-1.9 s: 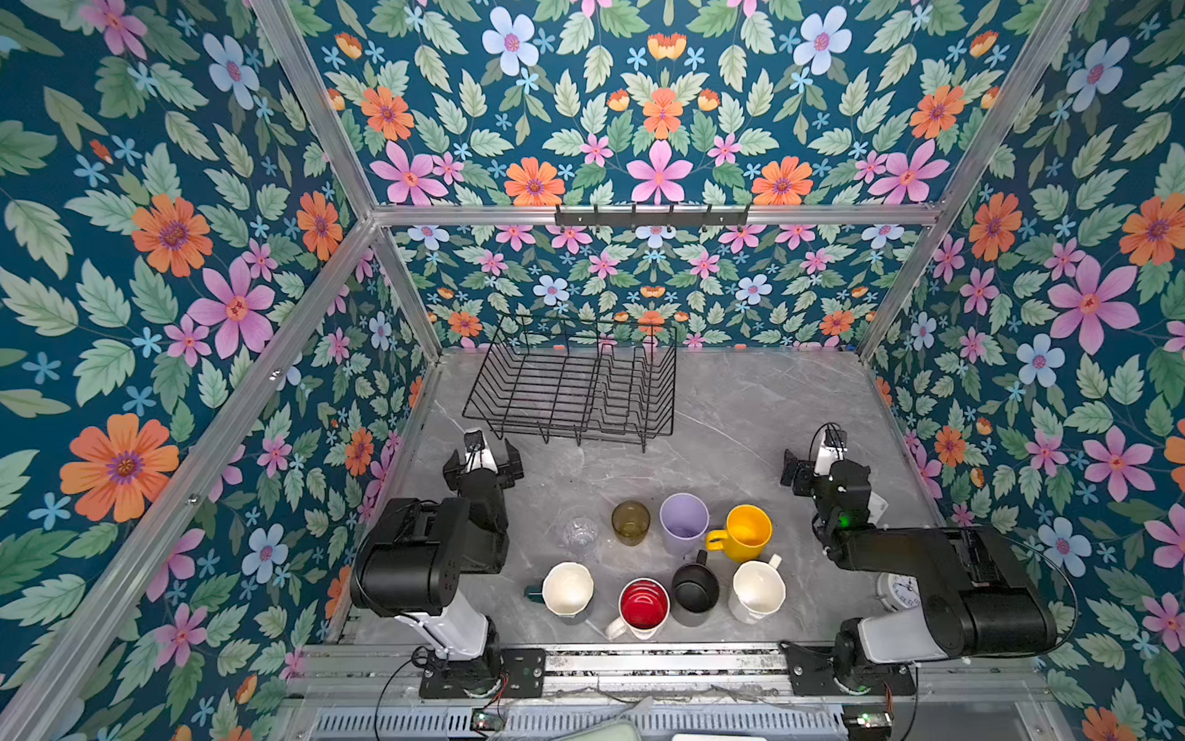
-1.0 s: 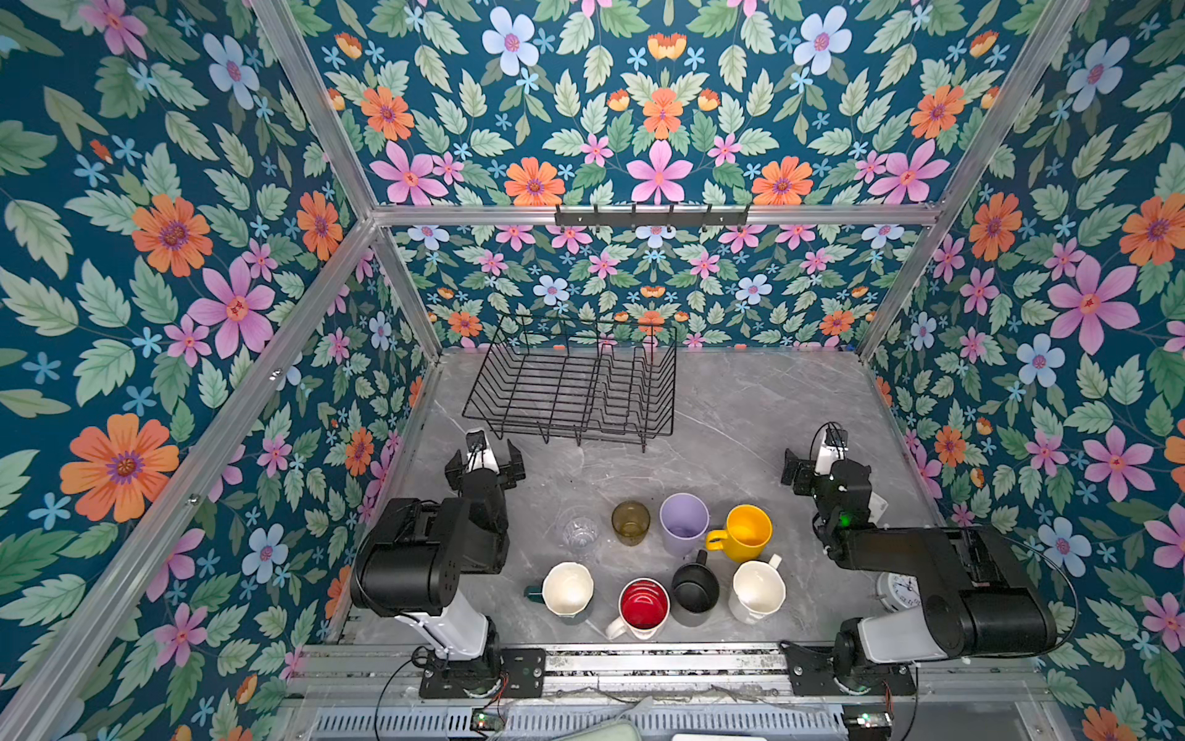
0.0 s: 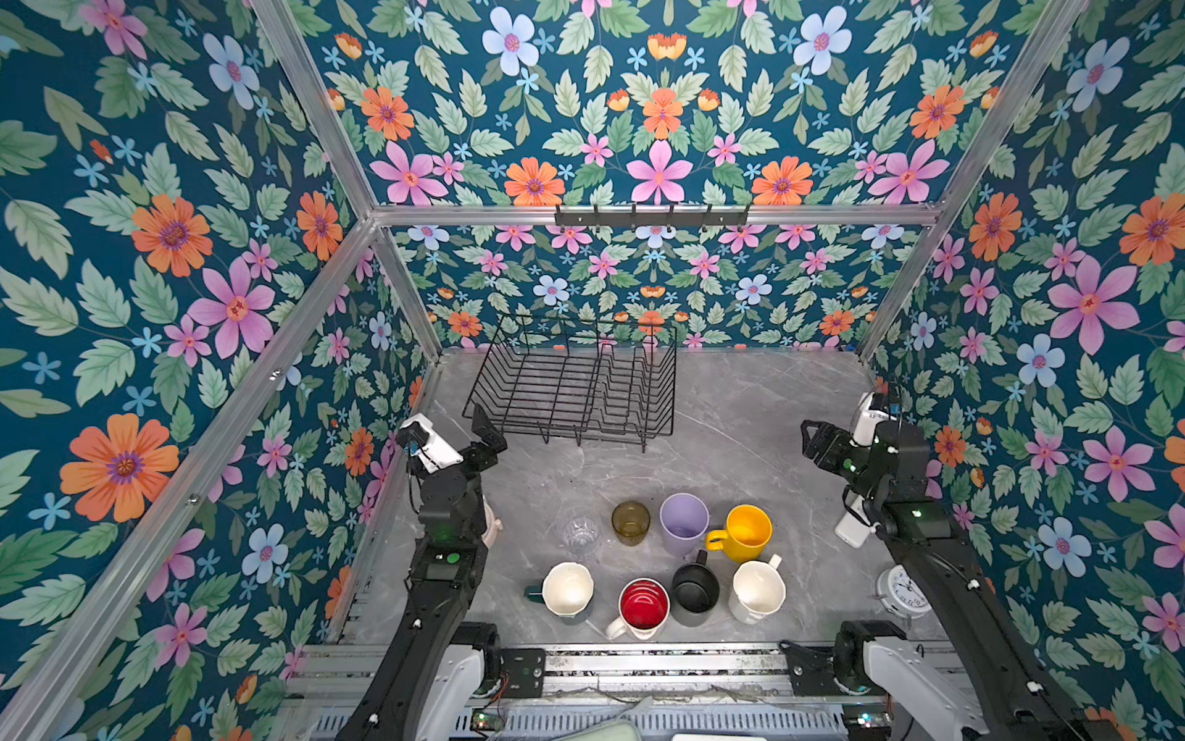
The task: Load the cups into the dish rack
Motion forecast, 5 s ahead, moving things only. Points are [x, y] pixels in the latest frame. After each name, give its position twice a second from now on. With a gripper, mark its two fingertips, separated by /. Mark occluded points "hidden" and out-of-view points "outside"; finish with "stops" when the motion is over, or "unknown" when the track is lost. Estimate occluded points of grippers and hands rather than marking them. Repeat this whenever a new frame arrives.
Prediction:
black wire dish rack: [576, 380] [576, 380] [576, 380] [576, 380] [576, 380] [581, 380] [604, 384] [622, 395] [635, 400] stops
robot's left gripper: [429, 431]/[475, 407] [437, 412]/[490, 396] [453, 396]/[506, 387] stops
robot's right gripper: [804, 424]/[837, 438] [722, 404]/[753, 410] [674, 399]/[701, 401] [664, 397]/[684, 399] [669, 401]/[681, 402] [677, 398]/[681, 399] [698, 398]/[701, 398] [720, 407]/[723, 408] [735, 412]/[738, 413] [738, 413]/[741, 413] [740, 414]/[765, 417]

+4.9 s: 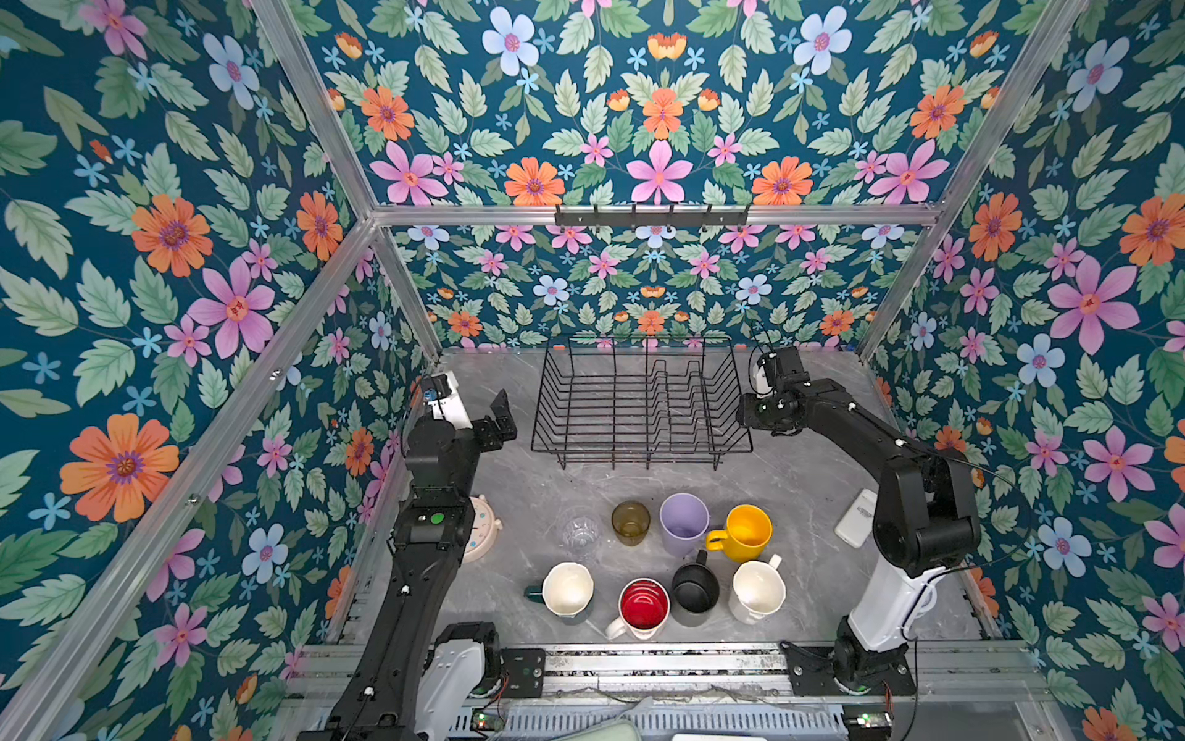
clear plastic cup: [580, 535] [580, 535] [580, 535] [580, 535] [580, 535] [580, 535] [582, 534] [583, 526] [581, 490] [608, 460] [648, 439]
robot's left gripper: [450, 402]/[501, 392] [449, 404]/[501, 394] [485, 455]/[524, 447] [529, 495]/[564, 493] [546, 518]/[574, 517] [556, 529]/[576, 530] [561, 530]/[568, 530] [563, 520]/[564, 520] [549, 489]/[551, 489] [588, 459]/[590, 459] [621, 434]/[622, 434]
robot's right gripper: [739, 416]/[761, 419] [751, 414]/[788, 421] [760, 440]/[799, 450] [758, 447]/[796, 458] [760, 453]/[798, 464] [760, 456]/[798, 468] [758, 456]/[796, 467] [759, 455]/[796, 466] [759, 447]/[796, 457] [742, 440]/[767, 443] [735, 436]/[740, 430]

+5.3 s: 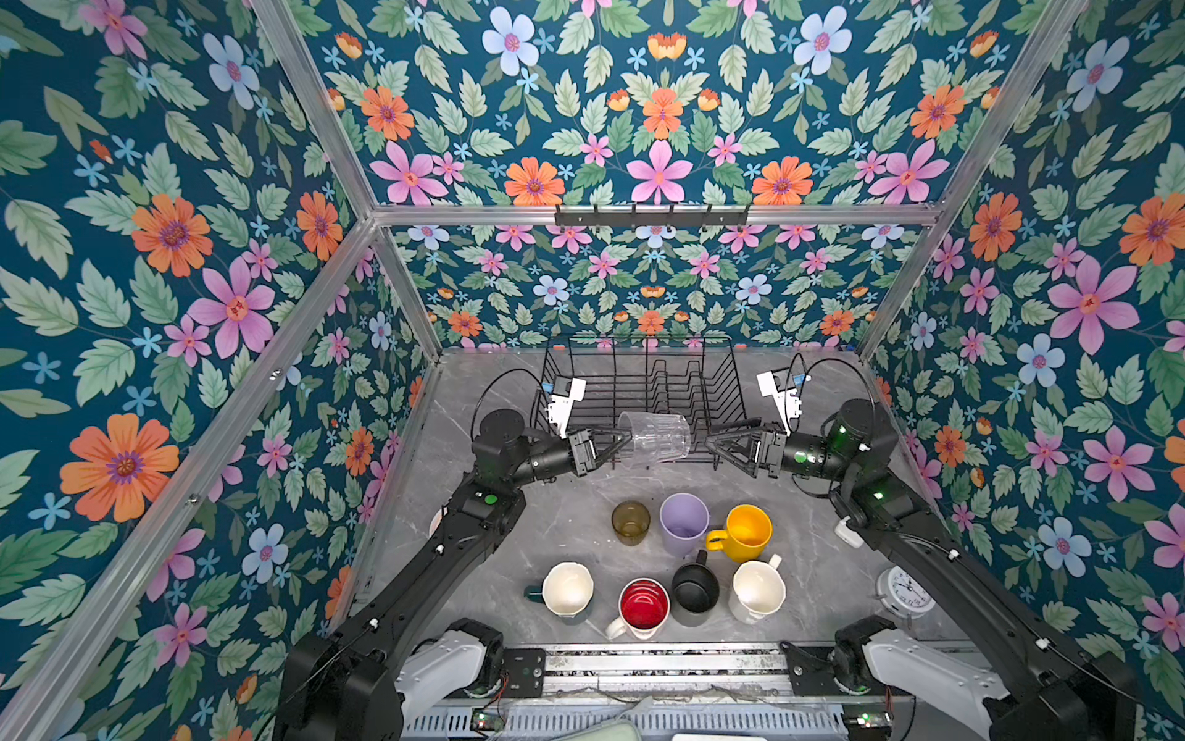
robot's right gripper: [709, 438]/[712, 429] [678, 443]/[682, 433] [668, 445]/[669, 435] [659, 450]/[659, 440] [657, 451]/[656, 443] [656, 443]/[655, 438] stops

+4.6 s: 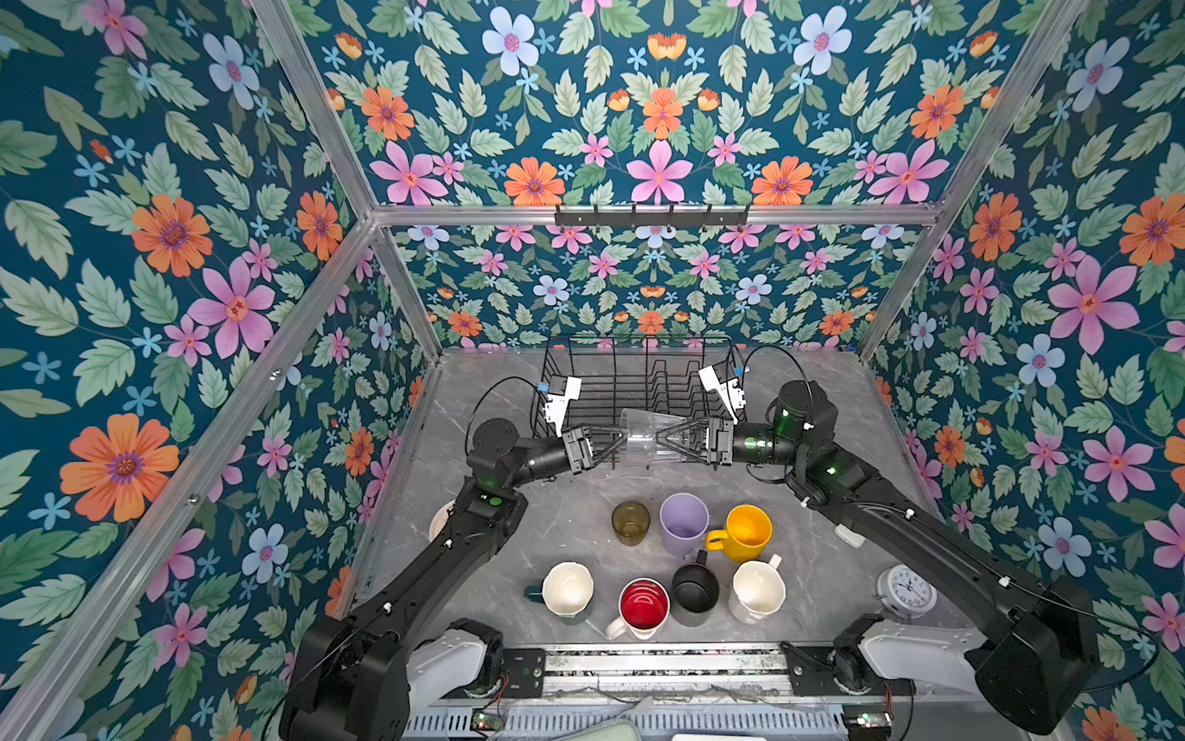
clear plastic cup: [654, 433] [651, 432] [648, 432] [646, 432] [645, 432] [645, 432] [647, 432] [655, 430] [684, 419] [700, 398] [703, 379]
robot's left gripper: [630, 430]/[630, 430] [630, 428]/[630, 428] [630, 427]/[630, 427] [629, 426]/[630, 426] [629, 425]/[629, 425] [629, 425]/[629, 425] [629, 426]/[630, 426] [625, 423]/[630, 425] [577, 411]/[595, 408] [521, 427]/[559, 418] [492, 440]/[536, 429]
robot's right gripper: [659, 436]/[663, 436] [658, 438]/[662, 440] [659, 436]/[661, 439] [657, 434]/[660, 437] [652, 434]/[656, 436] [653, 431]/[656, 434] [655, 432]/[658, 434] [659, 432]/[666, 434] [690, 423]/[704, 424] [704, 393]/[728, 394] [700, 372]/[727, 373]

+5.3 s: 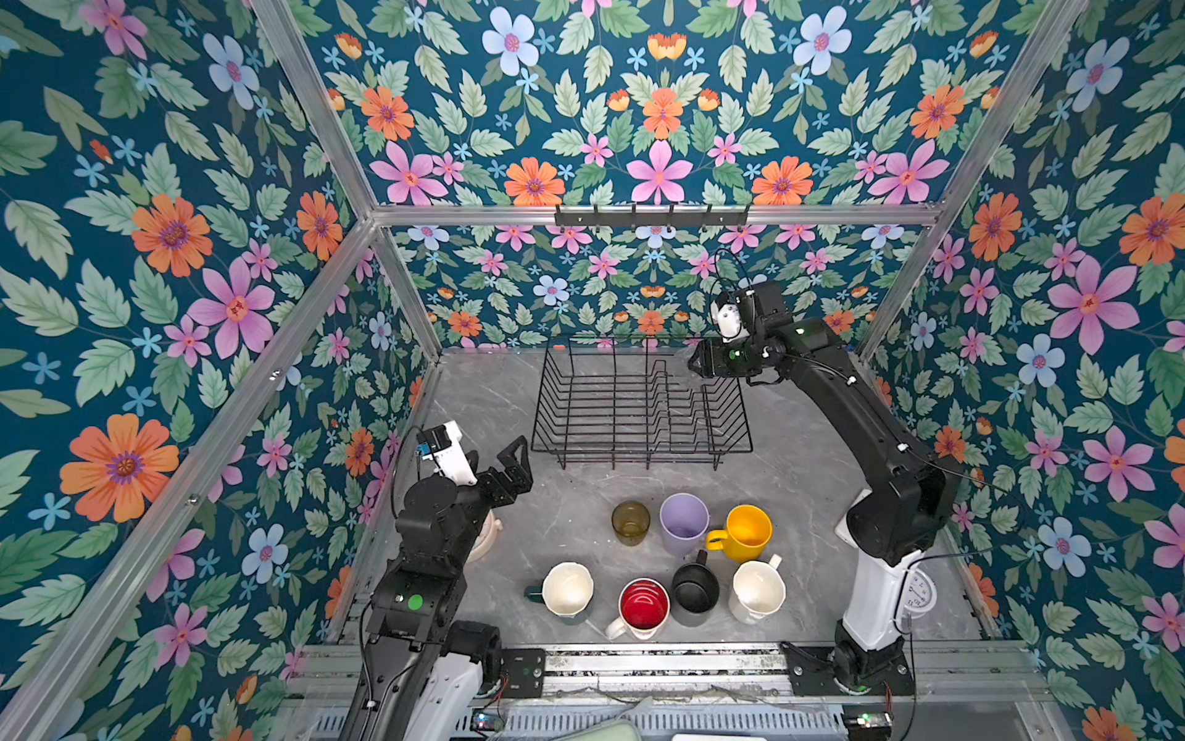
robot's left gripper: [479, 452]/[525, 439] [469, 471]/[515, 455] [465, 479]/[511, 462] [465, 481]/[511, 463] [467, 483]/[512, 464] [469, 491]/[513, 471] [502, 503]/[538, 494] [526, 524]/[557, 524] [534, 532]/[563, 534] [542, 521]/[571, 525] [564, 524]/[593, 533]
robot's right gripper: [694, 363]/[721, 362] [696, 358]/[723, 355] [694, 363]/[720, 359] [693, 372]/[718, 368] [688, 381]/[721, 375] [691, 370]/[726, 364] [706, 384]/[745, 381] [719, 423]/[757, 424] [728, 444]/[766, 445] [732, 452]/[770, 454] [733, 453]/[771, 456]

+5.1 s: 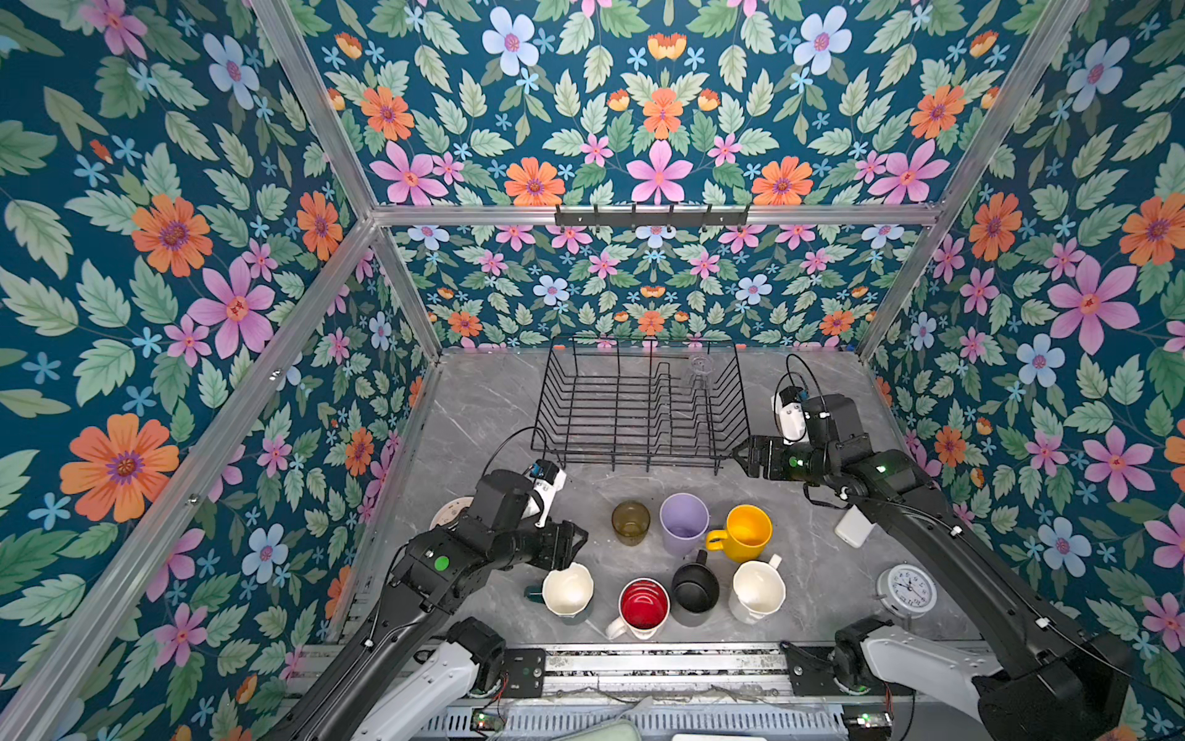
teal mug with white interior: [565, 593] [565, 593] [565, 593] [565, 593] [568, 593] [574, 588] [584, 554] [594, 511] [613, 481] [638, 458] [646, 458]
robot's left gripper: [559, 529]/[588, 538] [552, 555]/[580, 565] [547, 569]/[575, 581] [544, 575]/[568, 584] [553, 577]/[565, 581] [560, 580]/[561, 580] [558, 558]/[561, 558] [560, 509]/[563, 510] [572, 458]/[575, 458] [612, 447]/[613, 446] [621, 451]/[622, 451]
robot's right gripper: [734, 453]/[772, 455] [736, 456]/[775, 459] [739, 461]/[777, 464] [740, 466]/[778, 469] [739, 468]/[777, 471] [739, 469]/[777, 472] [738, 468]/[775, 471] [734, 460]/[769, 463] [717, 452]/[740, 454] [711, 451]/[717, 438] [689, 454]/[691, 430]

